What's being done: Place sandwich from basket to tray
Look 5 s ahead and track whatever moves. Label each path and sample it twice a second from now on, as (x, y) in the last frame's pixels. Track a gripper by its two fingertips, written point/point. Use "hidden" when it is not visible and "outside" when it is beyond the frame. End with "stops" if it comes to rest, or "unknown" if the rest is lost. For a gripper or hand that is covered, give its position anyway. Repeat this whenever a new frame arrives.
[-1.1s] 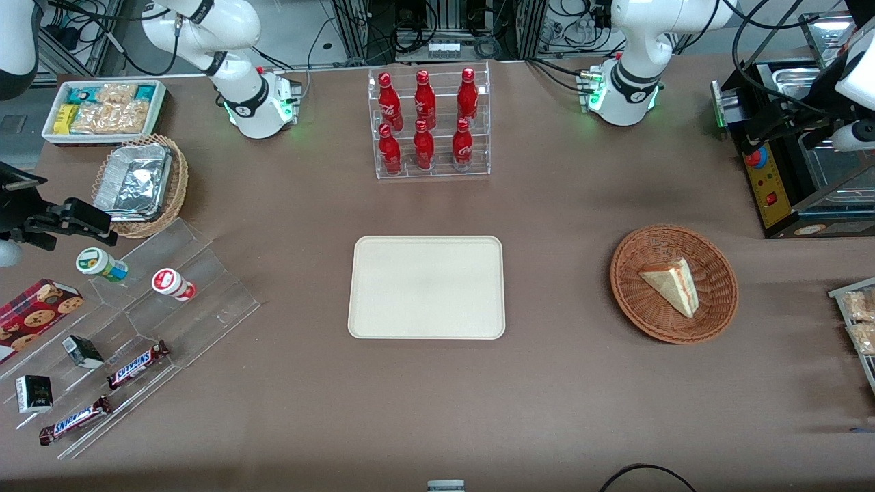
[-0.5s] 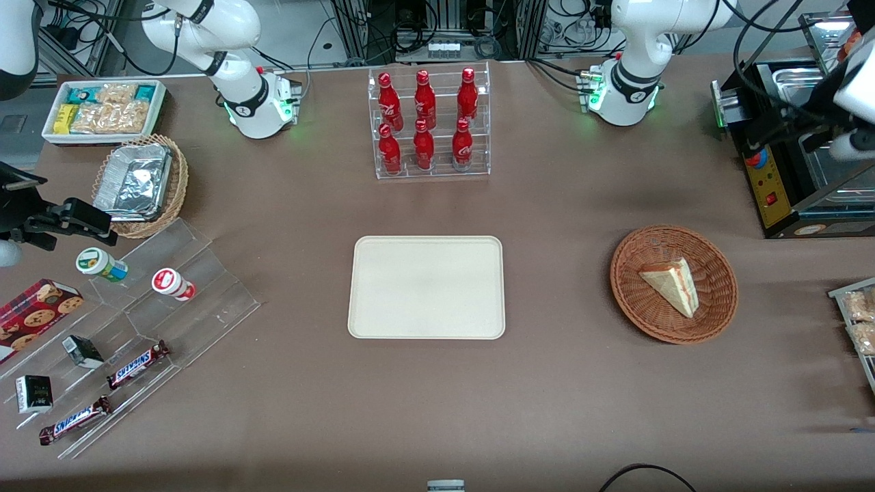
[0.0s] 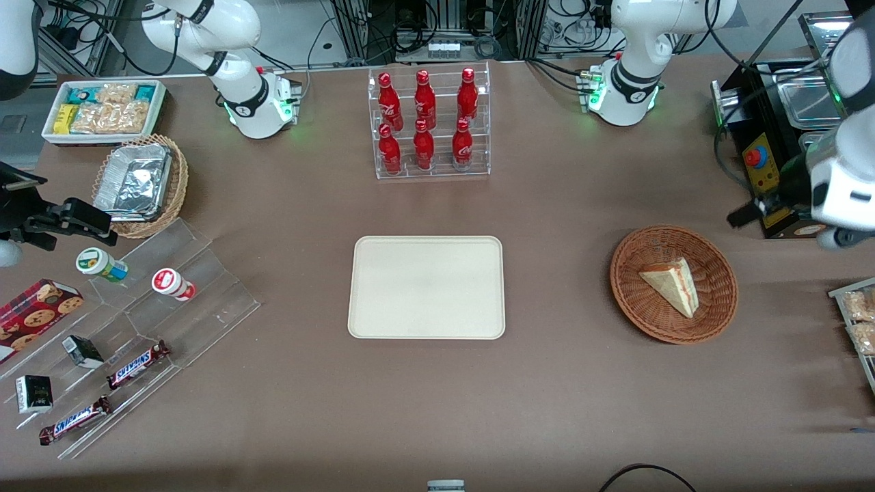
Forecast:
triangular sandwich: (673, 286) (673, 286) (673, 286) (673, 286) (673, 286) (673, 286) (680, 280) (680, 259) (595, 248) (521, 250) (475, 273)
gripper: (733, 221)/(775, 198) (705, 268)/(733, 237) (681, 281)/(703, 251) (672, 282)/(692, 253) (666, 284)/(686, 255) (664, 278)/(674, 263) (675, 269)/(681, 260) (679, 238)/(689, 230) (589, 217)/(598, 213) (508, 218)/(517, 216) (474, 249)/(482, 247)

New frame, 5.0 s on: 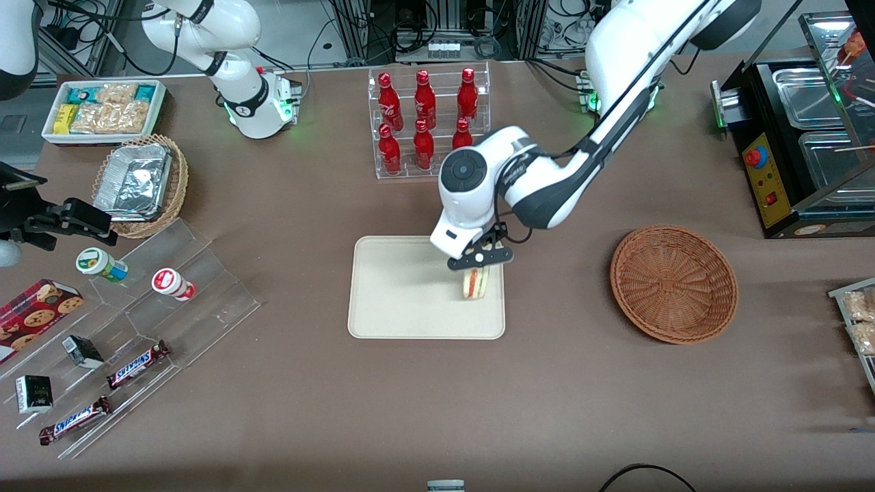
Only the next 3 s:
gripper: (474, 249)/(482, 247) (471, 266)/(479, 264) (464, 269)/(477, 266) (454, 275)/(491, 265) (494, 258)/(534, 239) (597, 256)/(640, 234) (678, 236)/(726, 218)

